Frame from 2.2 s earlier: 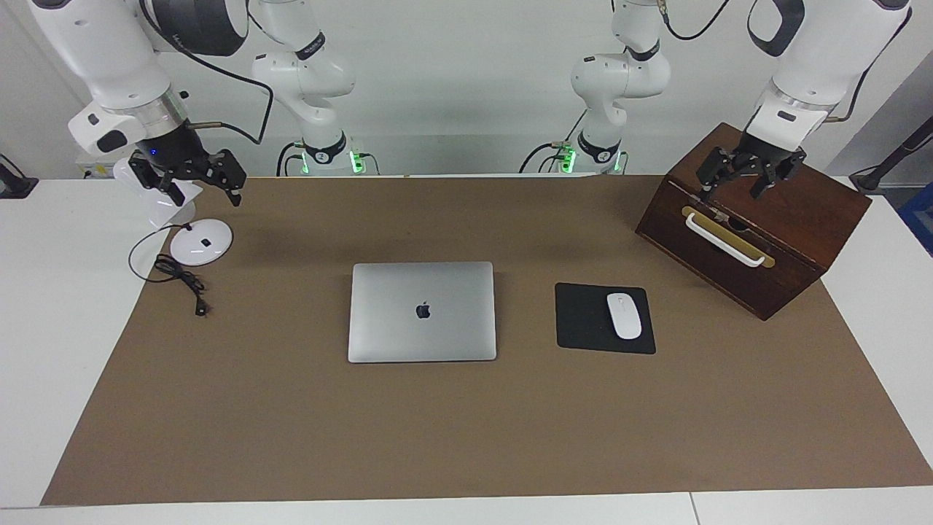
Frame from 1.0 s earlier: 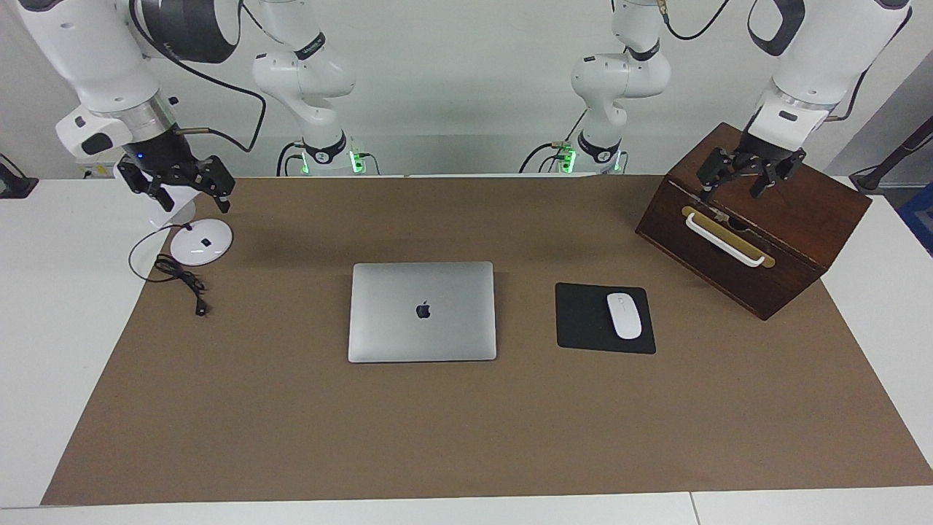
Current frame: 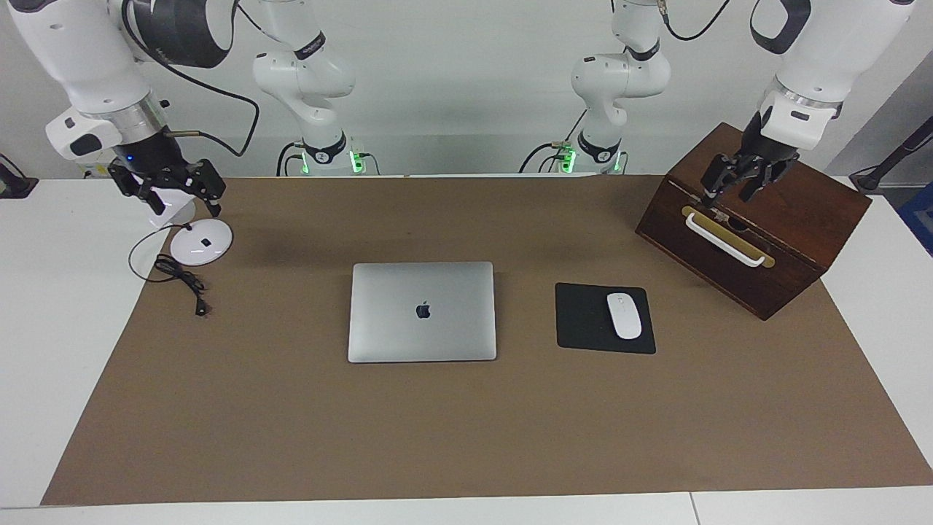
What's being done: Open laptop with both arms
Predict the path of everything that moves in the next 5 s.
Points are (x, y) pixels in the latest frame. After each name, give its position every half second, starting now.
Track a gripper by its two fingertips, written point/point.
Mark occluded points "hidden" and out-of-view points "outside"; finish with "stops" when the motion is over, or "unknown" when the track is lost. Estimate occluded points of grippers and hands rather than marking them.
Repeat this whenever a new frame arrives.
robot's left gripper: (708, 203)/(745, 197) (714, 206)/(715, 206) (700, 226)/(701, 226) (671, 235)/(671, 235) (613, 258)/(614, 258) (561, 260)/(561, 260) (532, 254)/(532, 254) (512, 244)/(512, 244) (498, 242)/(499, 242) (494, 249)/(494, 250) (488, 263)/(489, 263)
robot's right gripper: (162, 211)/(214, 213) (159, 211)/(211, 213) (161, 212)/(213, 214) (179, 243)/(226, 242) (228, 251)/(267, 246) (294, 256)/(328, 253) (344, 254)/(371, 252) (375, 246)/(400, 242) (386, 239)/(410, 236) (388, 240)/(412, 238) (390, 245)/(414, 246)

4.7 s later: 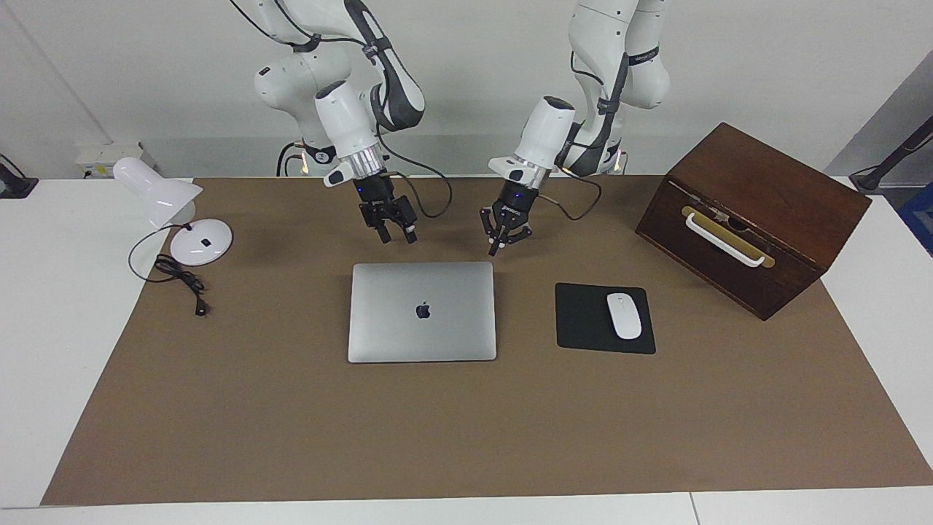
robot's left gripper: (491, 256)/(491, 256) (486, 268)/(486, 268) (483, 270)/(483, 270) (481, 279)/(481, 279) (486, 285)/(487, 285) stops
robot's right gripper: (388, 242)/(412, 242) (390, 247)/(414, 247) (390, 247)/(414, 248) (391, 248)/(415, 249) (392, 248)/(416, 249) (393, 251)/(418, 252) (396, 260)/(421, 262) (397, 267)/(421, 269) (404, 273)/(429, 275) (411, 278)/(436, 279) (415, 283)/(440, 284)

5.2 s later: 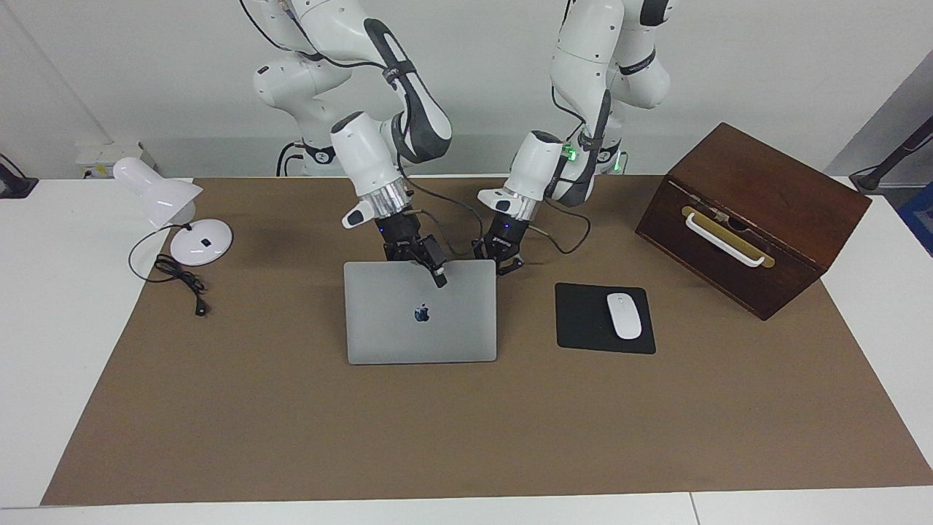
robot's left gripper: (483, 287)/(484, 287) (483, 287)/(484, 287) (483, 287)/(484, 287) (483, 287)/(484, 287) (483, 287)/(484, 287) (483, 287)/(484, 287) (483, 287)/(483, 287) (480, 290)/(480, 290) (476, 292)/(476, 292) (485, 285)/(485, 285) (500, 273)/(500, 274)
robot's right gripper: (417, 286)/(442, 286) (414, 300)/(440, 300) (418, 311)/(446, 309) (412, 323)/(442, 320) (404, 331)/(434, 328) (406, 333)/(438, 329) (385, 339)/(421, 334) (360, 328)/(400, 325) (304, 282)/(349, 280) (208, 197)/(264, 193) (76, 152)/(148, 146)

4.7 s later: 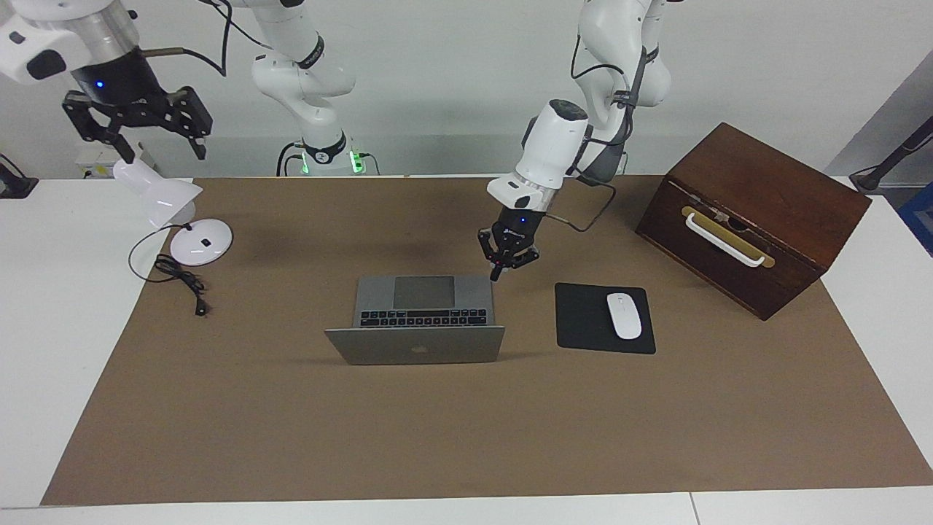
robot's left gripper: (493, 279)/(494, 279) (515, 269)/(516, 269) (559, 251)/(559, 251) (624, 231)/(625, 231) (669, 222)/(694, 224) (699, 217)/(743, 216) (713, 211)/(760, 210) (721, 184)/(769, 184) (716, 188)/(764, 188) (710, 194)/(757, 194) (711, 195)/(758, 195)
robot's right gripper: (134, 159)/(200, 156) (58, 192)/(131, 184) (132, 235)/(192, 227) (180, 231)/(234, 229) (190, 222)/(241, 223) stops

